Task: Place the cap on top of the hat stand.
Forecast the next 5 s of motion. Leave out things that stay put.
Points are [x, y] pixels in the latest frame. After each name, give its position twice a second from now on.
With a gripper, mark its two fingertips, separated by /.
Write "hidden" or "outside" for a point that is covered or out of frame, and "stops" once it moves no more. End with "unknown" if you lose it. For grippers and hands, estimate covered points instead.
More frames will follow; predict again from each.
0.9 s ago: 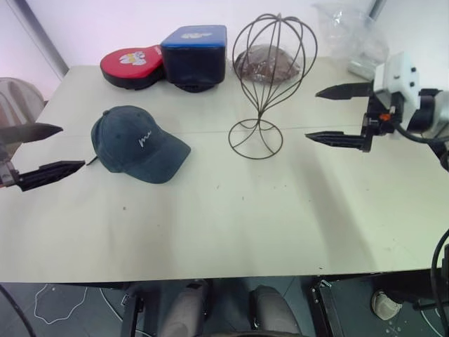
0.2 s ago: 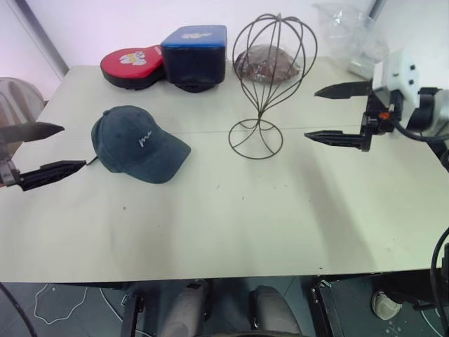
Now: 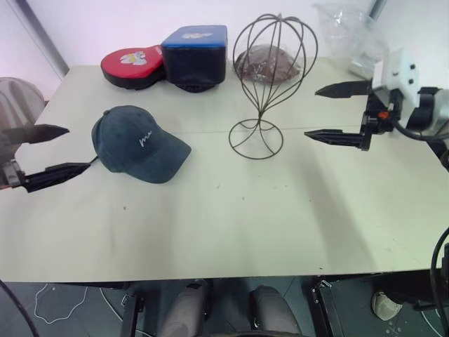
dark teal baseball cap: [138, 144] [139, 144] [140, 143] [141, 143] [145, 141] [145, 141] [137, 145] [132, 147] [134, 141] [131, 136] [128, 119]
left gripper: [69, 131]/[91, 164] [105, 142]/[125, 175] [126, 145]/[137, 181] [147, 154]/[152, 188] [165, 159]/[165, 189] [165, 158]/[165, 187] [147, 161]/[151, 188] [135, 163]/[143, 190] [141, 170]/[144, 178] [134, 168]/[136, 171] [127, 151]/[129, 154]
right gripper: [314, 93]/[304, 133] [309, 88]/[296, 129] [302, 97]/[287, 138] [296, 101]/[282, 142] [293, 101]/[279, 141] [292, 100]/[278, 141] [292, 99]/[279, 140] [293, 98]/[280, 139] stops

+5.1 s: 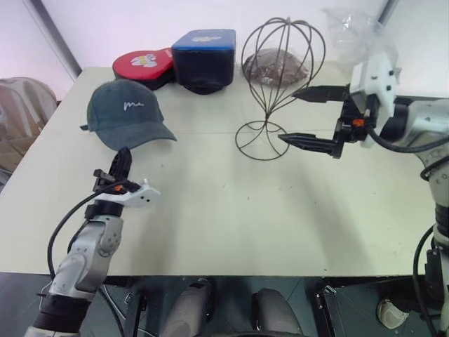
dark teal baseball cap: [128, 114] [127, 75] [136, 18] [177, 1] [220, 1] [263, 0] [278, 9] [285, 18] [286, 41] [286, 52] [282, 71]
left gripper: [126, 147]/[128, 150] [122, 114]/[125, 117] [119, 53]/[123, 57] [149, 28]/[153, 32] [187, 17]/[191, 22] [225, 7]/[229, 12] [241, 29]/[245, 33] [252, 54]/[255, 58] [253, 78]/[255, 82] [253, 85]/[259, 98] [240, 93]/[259, 136]
right gripper: [291, 95]/[277, 136] [296, 91]/[281, 132] [346, 56]/[324, 99] [370, 54]/[346, 96] [373, 71]/[348, 110] [375, 88]/[349, 124] [384, 85]/[356, 121] [393, 81]/[362, 117] stops

